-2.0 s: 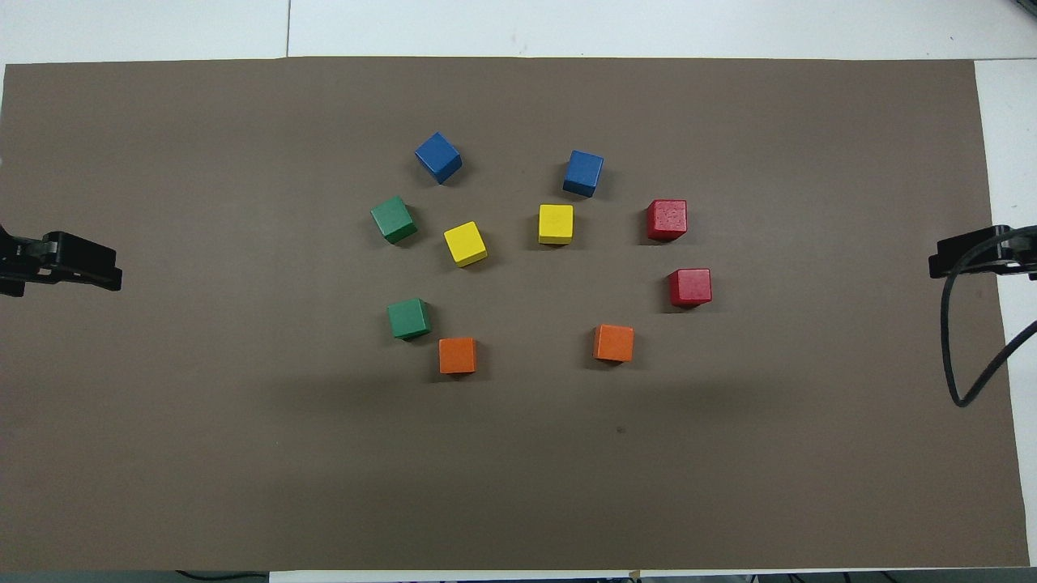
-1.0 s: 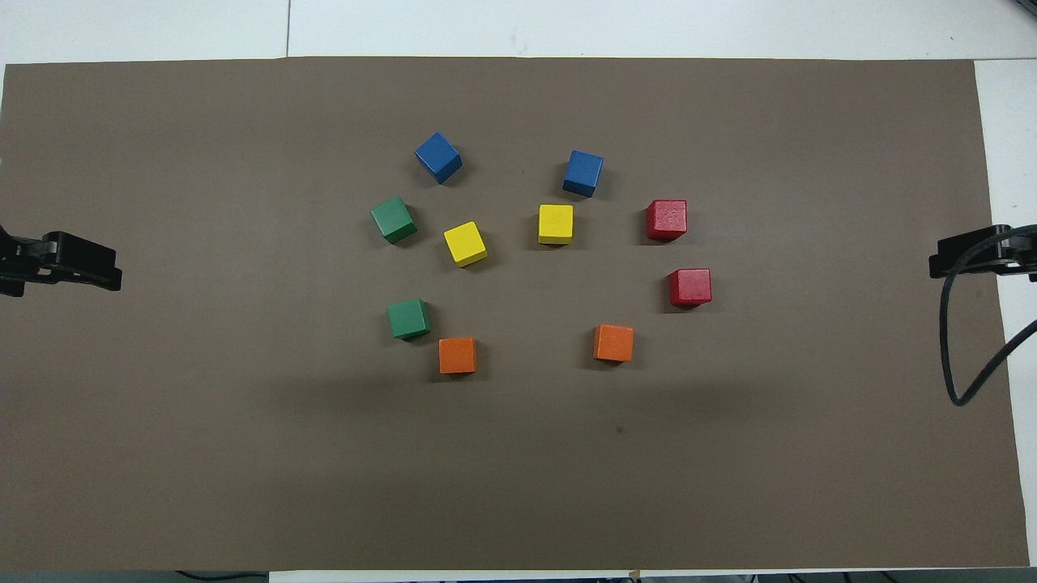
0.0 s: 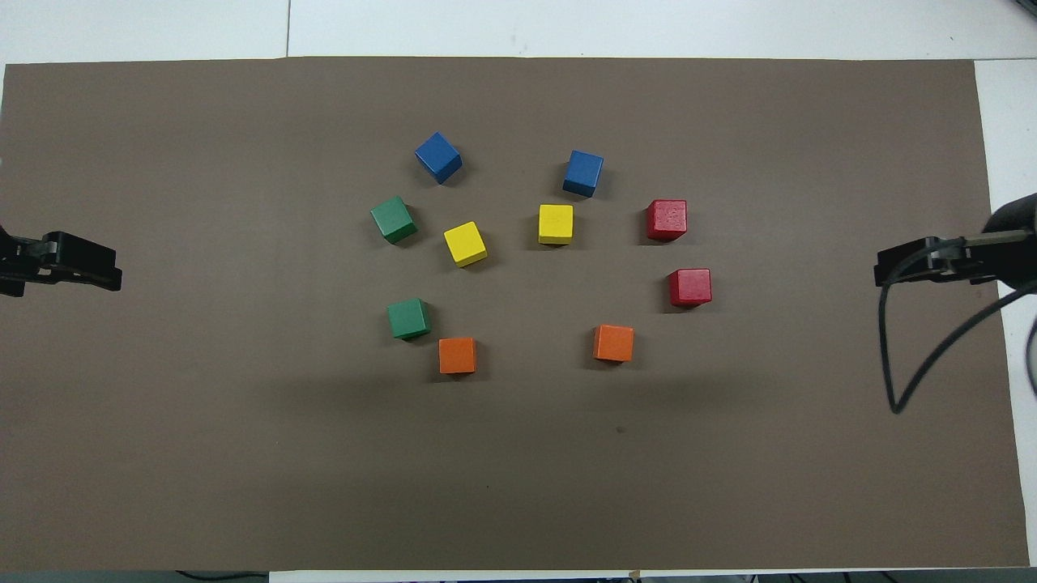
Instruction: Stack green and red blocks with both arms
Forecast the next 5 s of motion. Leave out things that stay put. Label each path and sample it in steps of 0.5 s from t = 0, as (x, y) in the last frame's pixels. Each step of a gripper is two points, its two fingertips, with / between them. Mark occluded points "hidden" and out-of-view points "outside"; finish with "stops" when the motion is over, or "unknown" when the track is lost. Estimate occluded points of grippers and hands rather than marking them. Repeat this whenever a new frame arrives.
robot's left gripper: (109, 279)/(16, 285) (109, 279)/(16, 285) (109, 279)/(16, 285) (109, 280)/(17, 286) (128, 284)/(37, 290) (267, 274)/(191, 287) (334, 274)/(270, 291) (397, 273)/(338, 290) (425, 291)/(368, 305) (427, 299)/(371, 313) (430, 299)/(381, 316)
robot's right gripper: (977, 275)/(887, 277) (861, 260)/(781, 264) (813, 253)/(741, 257) (776, 258)/(711, 255) (744, 265)/(680, 261) (736, 278)/(676, 274) (734, 285)/(674, 281) (732, 286)/(673, 281) (725, 284)/(667, 280) (718, 285)/(660, 282) (716, 283)/(664, 281)

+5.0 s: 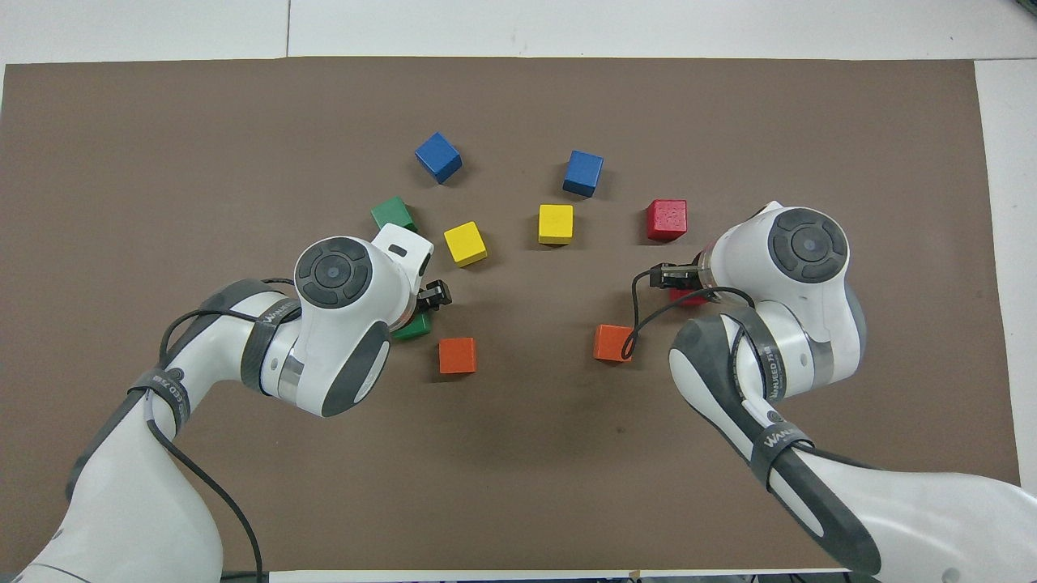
green block: (408, 319) (392, 316) (214, 272) (188, 272) (207, 283) stops
red block: (690, 287) (690, 287) (711, 272) (839, 246) (819, 258) (812, 259) (812, 259) (812, 259) (812, 259) hidden hidden
robot's left gripper: (430, 299)/(381, 316) (408, 306)/(376, 318) (236, 263)/(201, 268) (206, 265)/(172, 266) (226, 278)/(193, 279) (229, 277)/(197, 278) (231, 252)/(173, 260) (313, 189)/(260, 224) (380, 170)/(335, 208) (403, 187)/(354, 216) (406, 202)/(365, 224)
robot's right gripper: (716, 283)/(664, 281) (715, 291)/(668, 288) (726, 276)/(694, 274) (855, 247)/(821, 250) (835, 258)/(802, 261) (829, 257)/(797, 261) (827, 259)/(795, 263) (841, 250)/(790, 255) (839, 216)/(777, 220) (764, 196)/(700, 198) (710, 199)/(650, 198)

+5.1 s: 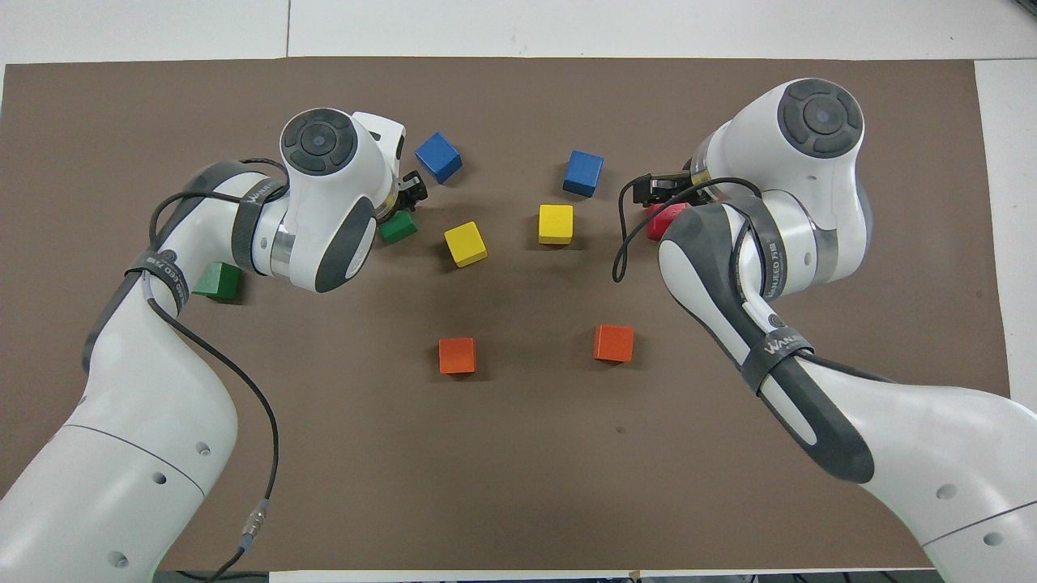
green block: (392, 219) (381, 222) (355, 228) (293, 243) (173, 266) (185, 274) stops
red block: (666, 219) (666, 219) (666, 219) (666, 219) (700, 198) (814, 209) (845, 235) (834, 242) stops
robot's left gripper: (406, 202)/(366, 224) (408, 212)/(380, 226) (365, 218)/(333, 231) (251, 249)/(213, 255) (196, 262)/(160, 260) (209, 274)/(175, 271) (208, 274)/(173, 271) (210, 272)/(176, 269) (210, 270)/(176, 267) (222, 275)/(164, 270) (190, 270)/(125, 265)
robot's right gripper: (707, 200)/(648, 199) (700, 213)/(644, 212) (693, 218)/(638, 217) (683, 225)/(652, 224) (726, 204)/(690, 204) (850, 213)/(811, 214) (857, 247)/(820, 248) (849, 249)/(813, 251) (843, 246)/(808, 250) (840, 249)/(806, 252) (851, 251)/(817, 253)

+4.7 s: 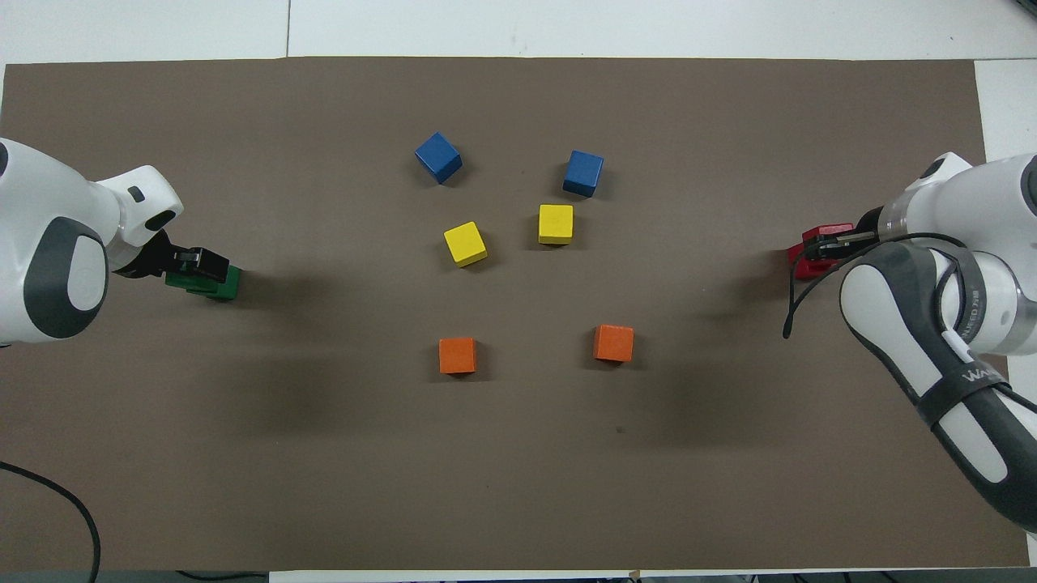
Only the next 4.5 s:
robot's left gripper: (217, 272)/(158, 267) (169, 278)/(100, 273) (106, 299)/(24, 294) (87, 295)/outside (108, 286)/(21, 286) (88, 277)/outside stops
robot's right gripper: (844, 250)/(810, 252) (848, 252)/(814, 254) (843, 257)/(809, 259) (843, 256)/(809, 259) (853, 255)/(794, 260) (869, 242)/(807, 247) (906, 223)/(836, 229) (954, 231)/(873, 240) (1022, 276)/(931, 285) (1027, 280)/(935, 285)

